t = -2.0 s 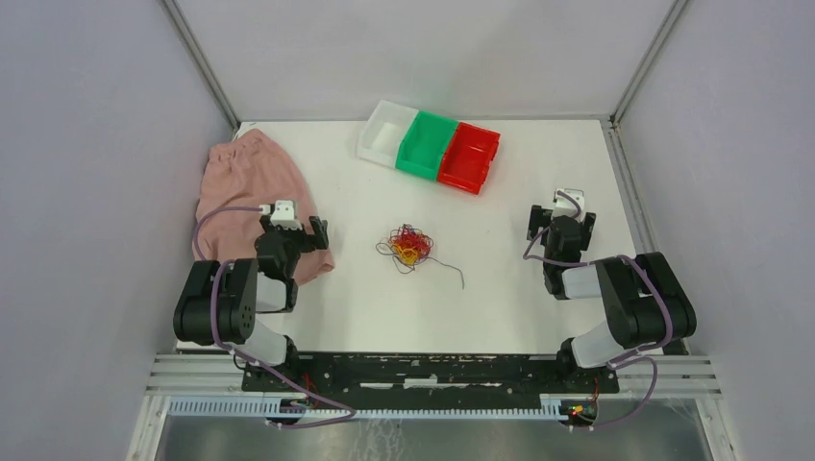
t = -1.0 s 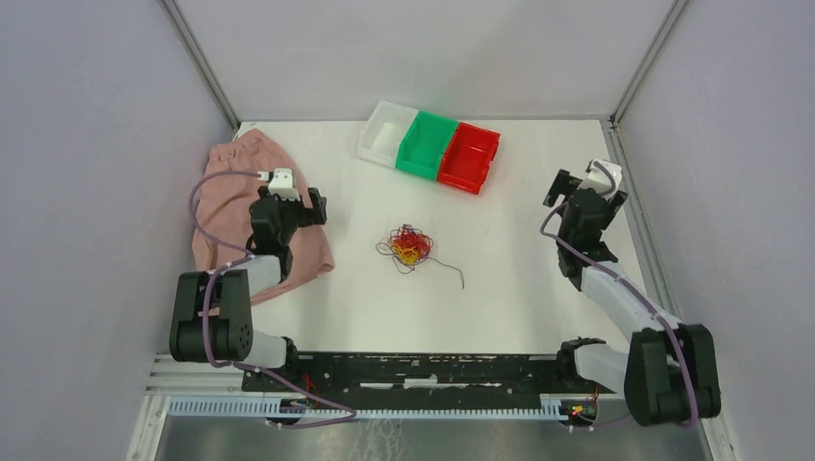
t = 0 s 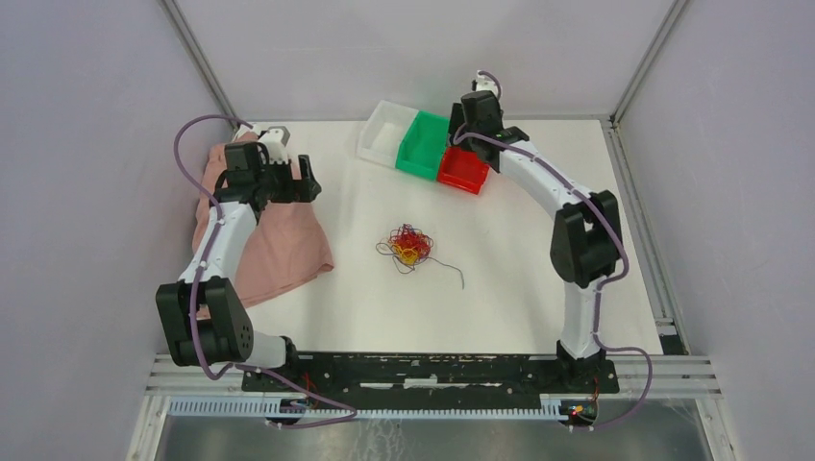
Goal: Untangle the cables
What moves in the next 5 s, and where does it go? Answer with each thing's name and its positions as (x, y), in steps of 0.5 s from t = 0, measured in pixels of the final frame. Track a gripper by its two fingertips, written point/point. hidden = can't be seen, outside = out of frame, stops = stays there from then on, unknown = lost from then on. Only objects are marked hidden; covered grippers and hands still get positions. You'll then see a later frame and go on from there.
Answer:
clear plastic bin: (387, 134) (386, 135) (387, 153) (395, 175) (399, 182) stops
green plastic bin: (427, 145) (426, 146) (430, 157) (442, 177) (447, 186) stops
red plastic bin: (469, 158) (469, 158) (476, 160) (489, 180) (494, 190) stops
thin red cable: (410, 243) (410, 243) (410, 243) (410, 243) (411, 244) (412, 248) (420, 251) (426, 252) stops
thin dark purple cable: (406, 246) (406, 246) (406, 246) (406, 246) (407, 247) (408, 249) (416, 252) (422, 252) stops
robot's left gripper: (288, 188)/(319, 188) (294, 194)/(324, 194) (295, 194)/(325, 195) (302, 199)/(330, 201) (308, 207)/(334, 212) (322, 220)/(344, 229) (364, 251)/(378, 263) (379, 223)/(390, 237) (395, 223)/(400, 235) (396, 231)/(399, 240) (397, 233)/(397, 233)
robot's right gripper: (454, 137)/(479, 140) (436, 152)/(457, 153) (448, 159)/(455, 159) (465, 195)/(477, 196) (430, 201)/(458, 197) (405, 237)/(416, 233) (424, 246)/(431, 244) (429, 245)/(436, 243) stops

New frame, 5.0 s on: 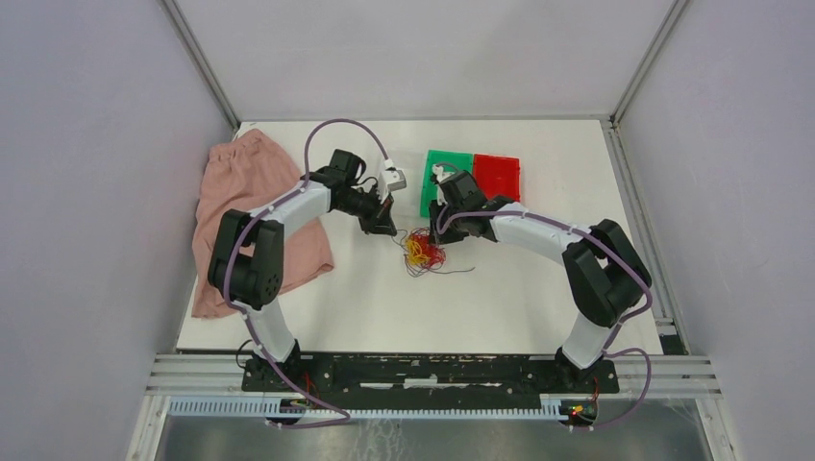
thin dark purple cable: (423, 251) (401, 237) (399, 236) (399, 243) (400, 242) (390, 228) (386, 192) (366, 151) (306, 91) (269, 61) (358, 129)
thin red cable: (427, 251) (405, 236) (401, 237) (409, 256) (406, 255) (387, 265) (381, 270) stops
thin yellow cable: (416, 251) (397, 238) (401, 247) (400, 262) (401, 264) (396, 264) (396, 263) (395, 262) (397, 260) (407, 264) (417, 280)
thin dark purple cable: (423, 251) (401, 237) (401, 241) (400, 257) (401, 256) (382, 262) (370, 262) (367, 262) (369, 261) (374, 259) (380, 259)
robot's left gripper: (396, 233)/(396, 233) (383, 205)/(383, 205) (382, 204)/(382, 204) (386, 204)/(386, 204) (388, 205)/(388, 205) (390, 183)/(390, 183) (383, 143)/(383, 143) (343, 76)/(343, 76) outside outside (322, 40)/(322, 40)
robot's right gripper: (430, 241)/(436, 239) (436, 242)/(441, 241) (424, 221)/(449, 211) (394, 219)/(418, 205) (387, 207)/(410, 199) (370, 221)/(395, 213) (376, 246)/(400, 239) (379, 245)/(403, 240) (371, 236)/(400, 231) (400, 227)/(432, 225) (386, 203)/(415, 183)

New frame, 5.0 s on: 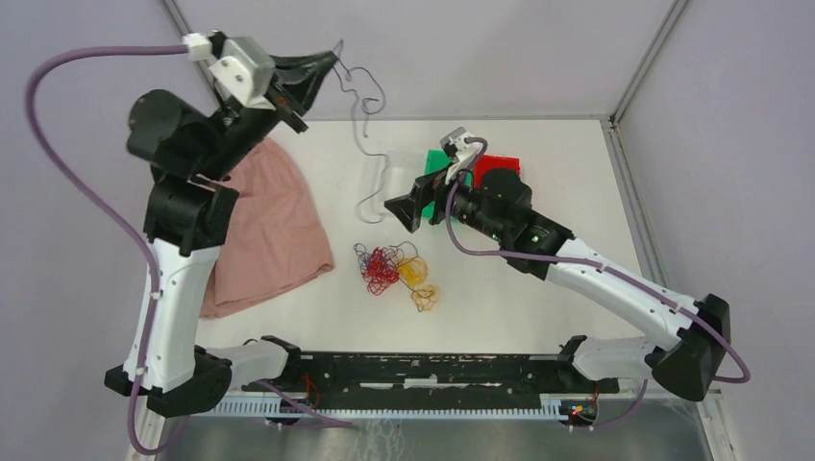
thin dark purple cable: (364, 134) (391, 175) (439, 149) (446, 145) (453, 141) (454, 146) (451, 161) (450, 176) (448, 184) (443, 182) (442, 181)
robot's left gripper: (334, 53)/(334, 53) (390, 112)/(390, 112) (423, 107)/(423, 107) (447, 91)/(447, 91) (454, 90)/(454, 90) (456, 98)/(456, 98) (449, 115)/(449, 115) (455, 150)/(455, 150) (450, 176)/(450, 176) (444, 175)/(457, 185) (424, 149)/(445, 167)
robot's right gripper: (387, 201)/(415, 180) (396, 174)/(429, 156) (434, 162)/(467, 155) (452, 157)/(482, 156) (453, 159)/(479, 159) (454, 160)/(476, 162) (478, 172)/(504, 178) (492, 174)/(518, 181) (495, 176)/(521, 184) stops

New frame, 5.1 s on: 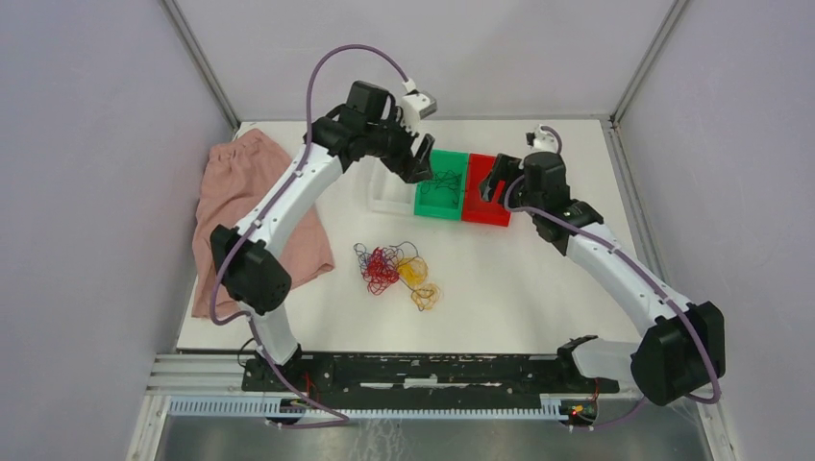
robot's left gripper: (412, 158)/(431, 176) (357, 248)/(367, 259) (364, 257)/(369, 264) (371, 254)/(376, 265) (375, 267)/(377, 276) (369, 271)/(369, 293) (377, 265)/(380, 281) (379, 255)/(379, 255) (385, 249)/(385, 249) stops
robot's right gripper: (480, 186)/(508, 191) (416, 238)/(442, 231) (410, 247)/(433, 239) (408, 255)/(430, 248) (410, 258)/(429, 252) (408, 259)/(427, 252) (408, 258)/(426, 253) (407, 256)/(424, 251) (408, 249)/(432, 238) (393, 253)/(406, 241) (395, 251)/(395, 251)

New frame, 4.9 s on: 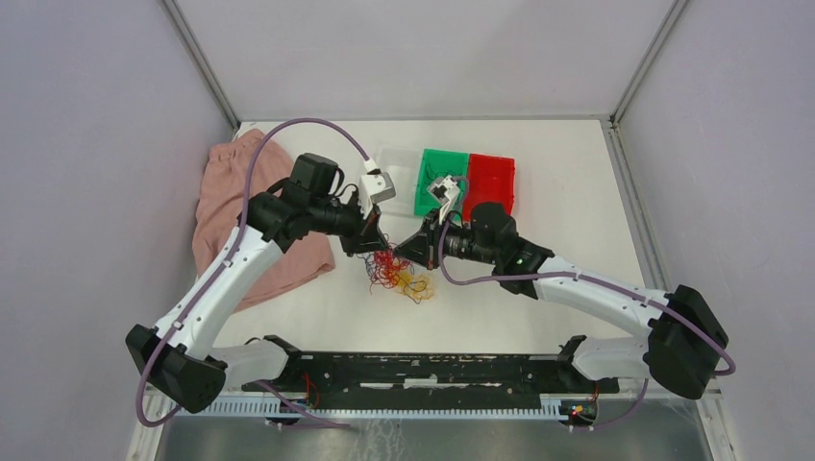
thin dark purple cable: (379, 267) (370, 284) (368, 291) (368, 293) (368, 294) (369, 293) (371, 291) (378, 281) (375, 280) (372, 278) (382, 280)
robot's left gripper: (388, 247)/(388, 247) (372, 223)/(384, 250) (382, 244)/(384, 252) (386, 241)/(389, 252) (388, 235)/(389, 238) (392, 232)/(396, 243) (395, 238)/(395, 238) (395, 221)/(395, 221) (397, 216)/(397, 216) (401, 210)/(401, 210) (399, 208)/(399, 208)
robot's right gripper: (394, 251)/(394, 251) (399, 249)/(399, 249) (391, 247)/(391, 247) (393, 253)/(393, 253) (392, 252)/(392, 252) (386, 249)/(386, 249) (392, 246)/(399, 238) (407, 227)/(422, 218) (385, 228)/(399, 219) (370, 218)/(385, 214) (381, 225)/(394, 221)

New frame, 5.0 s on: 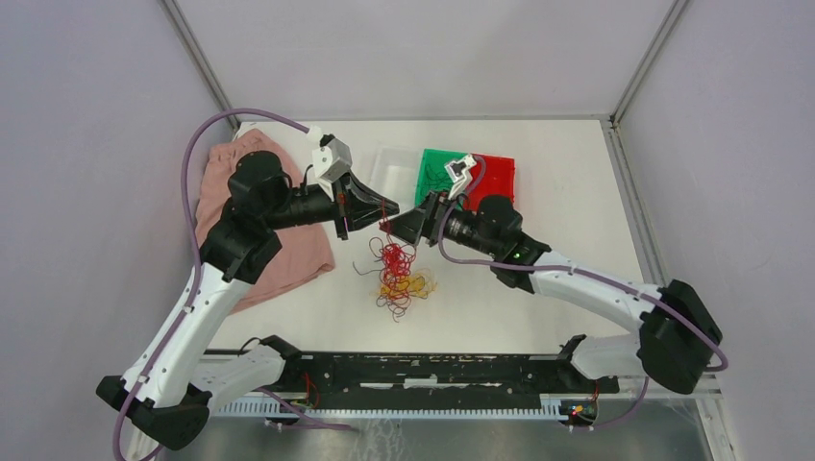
robot's left gripper: (399, 208)/(399, 208) (399, 208)/(399, 208) (400, 209)/(400, 209) (400, 208)/(400, 208) (400, 185)/(400, 185) (397, 183)/(397, 183) (396, 199)/(396, 199) stops
robot's right gripper: (382, 225)/(395, 221) (403, 218)/(415, 214) (393, 217)/(403, 212) (369, 218)/(380, 214) (354, 230)/(368, 227) (374, 242)/(392, 239) (389, 215)/(404, 211) (387, 213)/(398, 209) stops

